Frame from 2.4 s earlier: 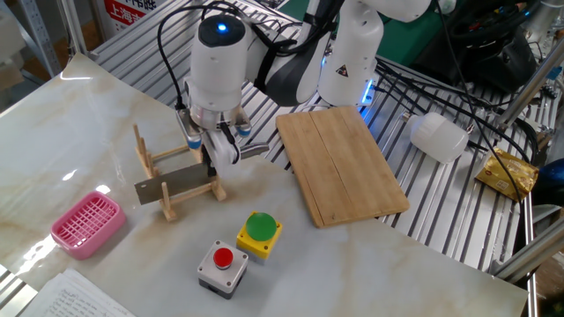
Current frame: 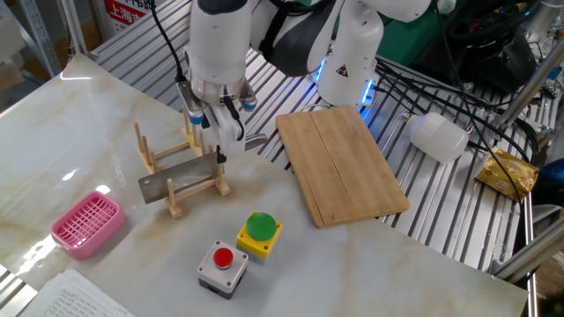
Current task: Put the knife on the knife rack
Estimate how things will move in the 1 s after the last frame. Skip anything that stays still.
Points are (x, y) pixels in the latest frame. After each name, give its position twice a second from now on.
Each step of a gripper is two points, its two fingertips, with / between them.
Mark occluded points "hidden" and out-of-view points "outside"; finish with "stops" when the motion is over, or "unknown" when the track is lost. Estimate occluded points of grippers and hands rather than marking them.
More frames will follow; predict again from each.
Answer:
gripper: (206, 130)/(220, 160) (214, 117)/(231, 147) (222, 105)/(243, 134)

